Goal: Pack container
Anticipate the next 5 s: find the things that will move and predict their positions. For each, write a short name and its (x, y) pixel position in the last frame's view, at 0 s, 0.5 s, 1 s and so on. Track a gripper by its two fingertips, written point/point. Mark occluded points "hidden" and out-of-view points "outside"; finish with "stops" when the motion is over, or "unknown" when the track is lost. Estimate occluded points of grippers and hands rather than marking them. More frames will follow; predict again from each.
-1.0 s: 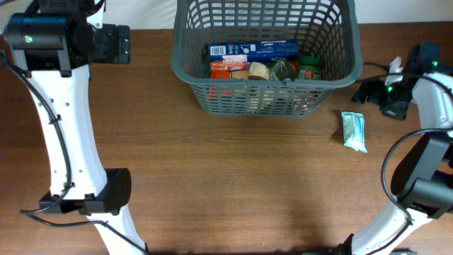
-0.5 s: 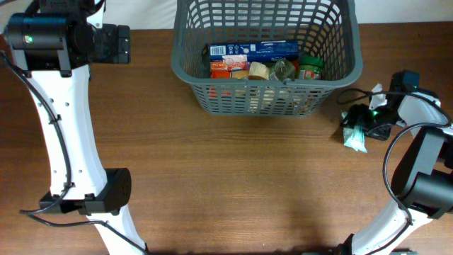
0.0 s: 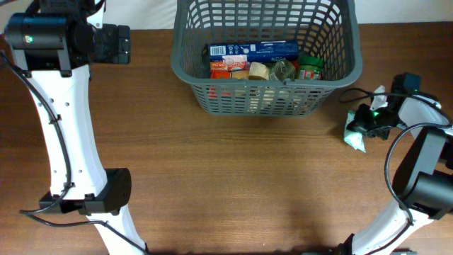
light teal packet: (355, 130) (395, 56) (333, 47) (259, 60) (237, 92) (229, 94) stops
right gripper: (349, 125)/(361, 132) (389, 50)/(399, 61) (325, 43)/(336, 55) (251, 53)/(264, 65) (239, 65)/(252, 76) (345, 32)/(403, 38) (371, 30)/(439, 34) (380, 27)/(447, 30) (362, 98)/(423, 98) (330, 160)/(381, 153) (312, 168)/(355, 158)

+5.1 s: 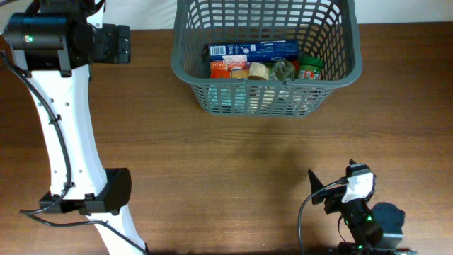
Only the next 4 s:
left gripper: (28, 40)/(124, 40) (28, 40)/(124, 40) (17, 80)/(116, 77) (4, 108)/(99, 99) (53, 148)/(114, 135) (87, 160)/(136, 150) (90, 161)/(139, 151) (94, 162)/(141, 153) (96, 162)/(142, 154)

